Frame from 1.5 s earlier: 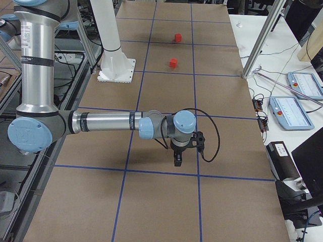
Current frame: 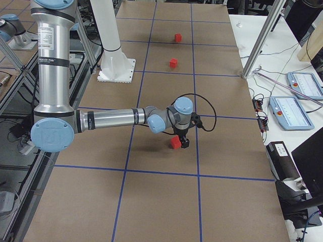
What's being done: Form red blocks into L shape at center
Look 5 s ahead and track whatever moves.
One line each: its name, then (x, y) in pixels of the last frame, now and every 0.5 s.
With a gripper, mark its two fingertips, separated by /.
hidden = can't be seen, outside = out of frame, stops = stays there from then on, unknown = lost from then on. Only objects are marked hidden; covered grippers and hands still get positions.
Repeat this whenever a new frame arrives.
red cube block: (176, 143) (176, 143) (176, 142) (176, 139) (176, 124) (175, 96) (172, 80) (169, 70) (167, 68) stops
robot's right gripper: (176, 134)/(183, 146) (174, 133)/(181, 144) (175, 135)/(182, 145) (176, 138)/(180, 144) (180, 120)/(183, 127) (179, 92)/(179, 99) (173, 72)/(173, 77) (170, 66)/(169, 70) stops

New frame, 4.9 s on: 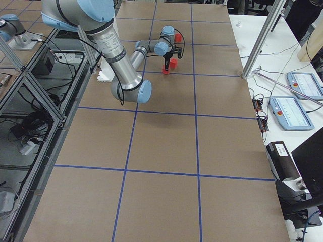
robot's left gripper: outside outside outside outside outside (181, 8)/(180, 10) (177, 28)/(174, 31) (175, 42)/(170, 46) (176, 50)/(172, 55) (174, 55)/(171, 61) (175, 57)/(171, 63)
robot's right gripper: (167, 66)/(167, 71) (167, 67)/(167, 72) (167, 67)/(166, 72) (167, 66)/(166, 72) (170, 61)/(169, 70) (176, 69)/(174, 79) (180, 88)/(180, 98) (181, 95)/(181, 106) (180, 98)/(180, 108) stops

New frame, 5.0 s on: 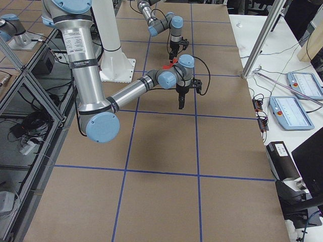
robot's left gripper: (175, 57)/(171, 63) (175, 58)/(171, 64) (173, 60)/(171, 64) (175, 58)/(174, 62) (176, 65)/(176, 69) (172, 67)/(172, 71) stops

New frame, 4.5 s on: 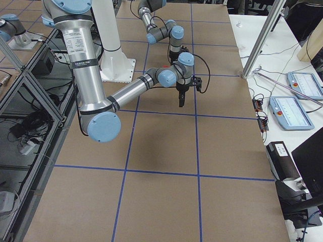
robot's left gripper: (172, 67)/(171, 72) (171, 68)/(171, 72) (171, 68)/(171, 72) (171, 68)/(171, 72) (170, 68)/(170, 72) (170, 67)/(170, 73) (172, 60)/(172, 67) (171, 43)/(169, 48) (172, 29)/(172, 35) (174, 28)/(177, 33) (175, 32)/(178, 36)

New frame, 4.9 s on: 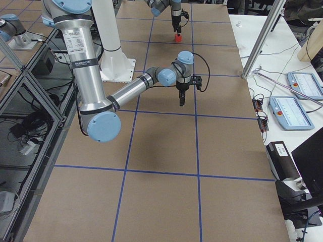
red cube block: (178, 38) (178, 38) (178, 38) (178, 38) (178, 38) (178, 38) (179, 39) (180, 40) (181, 42) (177, 51) (174, 59)
robot's left gripper: (174, 31)/(178, 36) (175, 33)/(178, 38) (176, 34)/(179, 39) (177, 34)/(179, 38) (177, 34)/(179, 38) (177, 35)/(179, 38) (179, 34)/(180, 36) (181, 31)/(184, 34) (178, 41)/(183, 42) (172, 51)/(178, 53) (172, 58)/(178, 59)

